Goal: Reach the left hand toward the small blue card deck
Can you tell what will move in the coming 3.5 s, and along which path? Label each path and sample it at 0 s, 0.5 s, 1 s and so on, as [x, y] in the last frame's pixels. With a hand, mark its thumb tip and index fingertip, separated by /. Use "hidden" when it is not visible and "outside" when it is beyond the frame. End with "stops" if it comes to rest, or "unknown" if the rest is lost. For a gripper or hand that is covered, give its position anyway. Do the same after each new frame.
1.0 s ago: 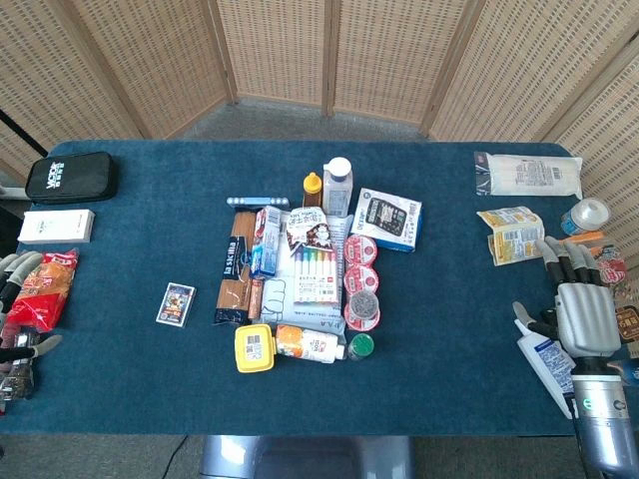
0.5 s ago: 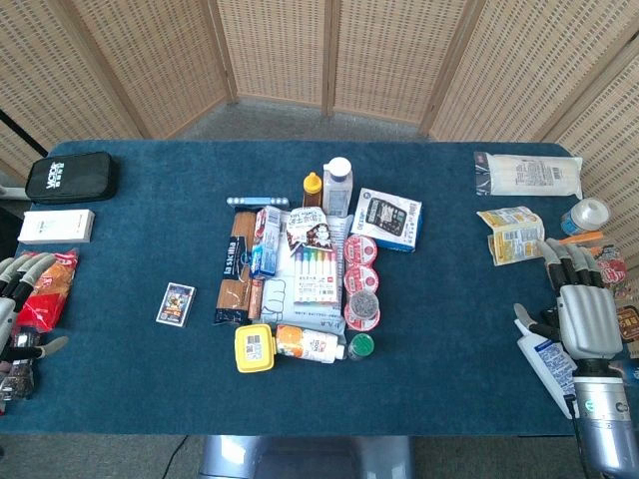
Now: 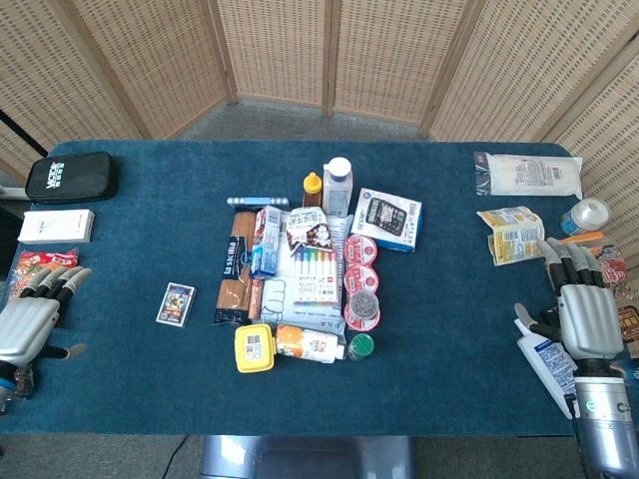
small blue card deck: [176, 304] [176, 304] [176, 304] [176, 304] [175, 306] [172, 309] [165, 298] [156, 266]
left robot hand: [85, 346]/[90, 271] [107, 336]/[118, 266] [142, 335]/[160, 271] [163, 333]/[187, 273] [169, 334]/[193, 278] [168, 333]/[188, 287] [163, 323]/[180, 273] [158, 294]/[170, 237]
right robot hand: [517, 305]/[540, 242] [525, 305]/[550, 242] [532, 305]/[560, 243] [540, 308]/[571, 244] [545, 308]/[577, 245] [547, 308]/[579, 245] [544, 309]/[576, 246] [541, 310]/[571, 249]

